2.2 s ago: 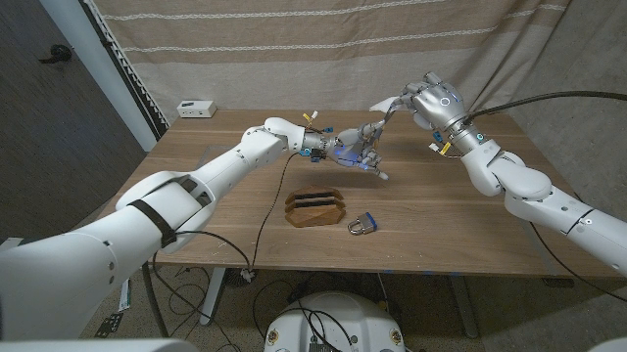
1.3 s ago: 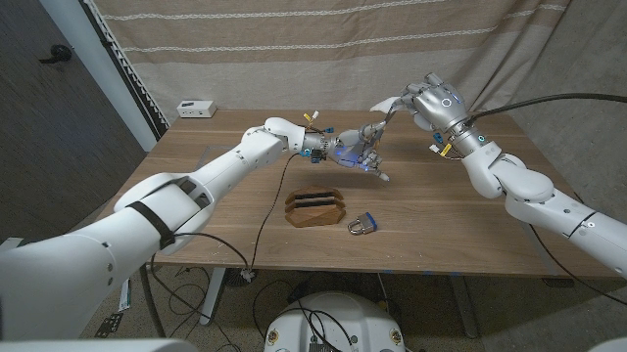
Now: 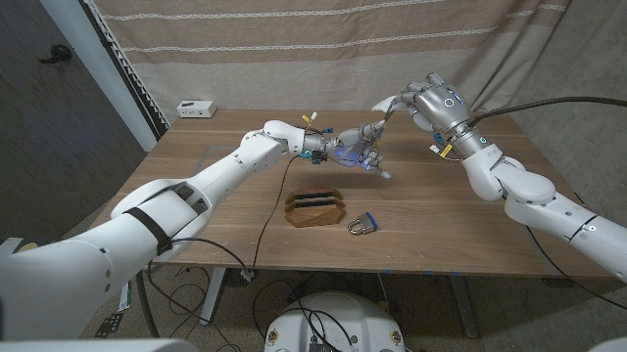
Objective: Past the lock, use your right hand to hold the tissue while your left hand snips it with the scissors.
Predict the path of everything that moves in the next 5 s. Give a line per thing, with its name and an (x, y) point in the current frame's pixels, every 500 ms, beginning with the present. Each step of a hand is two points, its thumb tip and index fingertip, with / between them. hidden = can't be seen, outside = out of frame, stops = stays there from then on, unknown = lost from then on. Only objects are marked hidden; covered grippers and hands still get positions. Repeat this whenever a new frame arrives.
white tissue: (389, 104) (387, 105) (386, 104) (386, 104) (387, 99) (387, 95) (388, 90) stops
left robot hand: (384, 122)/(378, 154) (384, 123)/(379, 155) (384, 124)/(379, 155) (383, 124)/(379, 155) (381, 126)/(383, 153) (380, 128)/(388, 150) (378, 130)/(392, 147) (377, 128)/(389, 144) (375, 127)/(386, 142) stops

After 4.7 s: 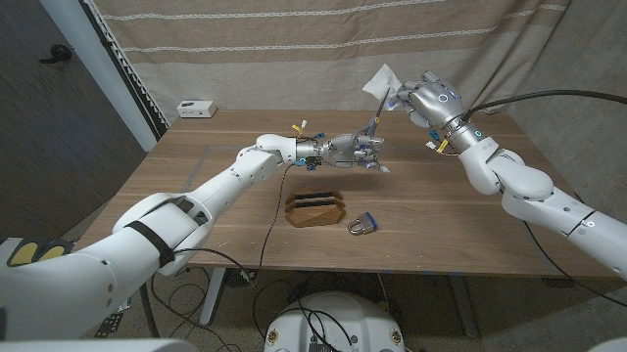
white tissue: (384, 87) (385, 86) (383, 88) (381, 90) (380, 94) (380, 97) stops
left robot hand: (373, 125)/(383, 140) (373, 125)/(382, 139) (371, 125)/(380, 137) (369, 125)/(377, 136) (369, 127)/(375, 136) (369, 130)/(373, 137) (370, 131)/(372, 137) (370, 132)/(369, 140) stops

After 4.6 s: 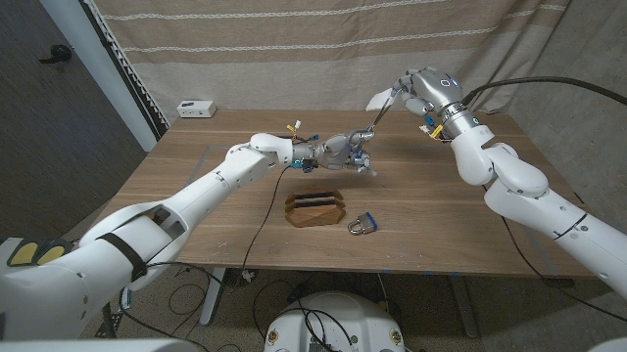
left robot hand: (371, 133)/(366, 143) (372, 133)/(366, 143) (373, 133)/(366, 143) (374, 133)/(367, 144) (375, 132)/(368, 143) (376, 132)/(368, 143) (375, 131)/(368, 143) (374, 131)/(368, 143) (374, 131)/(368, 143) (374, 132)/(377, 144) (373, 133)/(385, 145)

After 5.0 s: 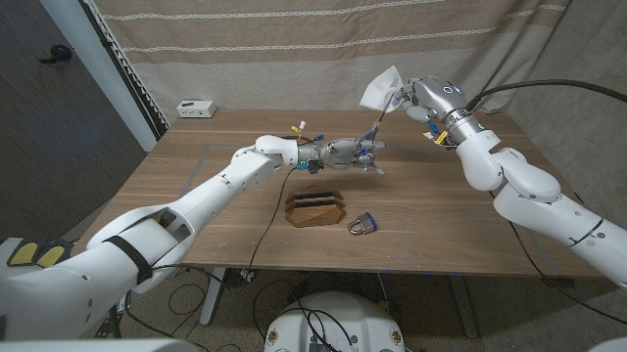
right robot hand: (403, 104)/(395, 100) (403, 104)/(395, 100) (403, 104)/(396, 101) (402, 105)/(396, 98) (400, 108)/(395, 90) (396, 112)/(396, 81) (395, 110)/(397, 79) (399, 105)/(396, 85) (402, 102)/(398, 86) stops

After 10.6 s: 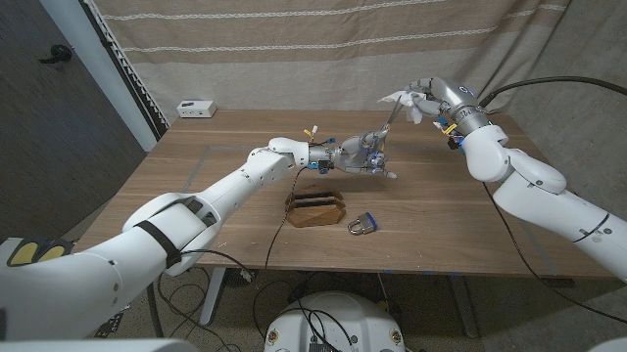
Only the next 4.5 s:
blue-handled scissors: (387, 128) (385, 128) (385, 127) (385, 127) (386, 126) (385, 125) (383, 126) (377, 125) (369, 124) (359, 122)
left robot hand: (386, 132)/(383, 155) (384, 131)/(382, 155) (384, 130)/(381, 154) (384, 132)/(381, 154) (384, 132)/(388, 138) (382, 132)/(393, 142) (379, 134)/(393, 146) (373, 134)/(387, 147) (365, 133)/(379, 147) (355, 132)/(370, 147)
right robot hand: (414, 101)/(409, 89) (411, 103)/(405, 90) (409, 104)/(401, 91) (408, 102)/(401, 90) (407, 101)/(400, 89) (407, 101)/(400, 89) (409, 101)/(402, 89) (407, 100)/(401, 88) (404, 97)/(398, 85) (400, 94)/(395, 83)

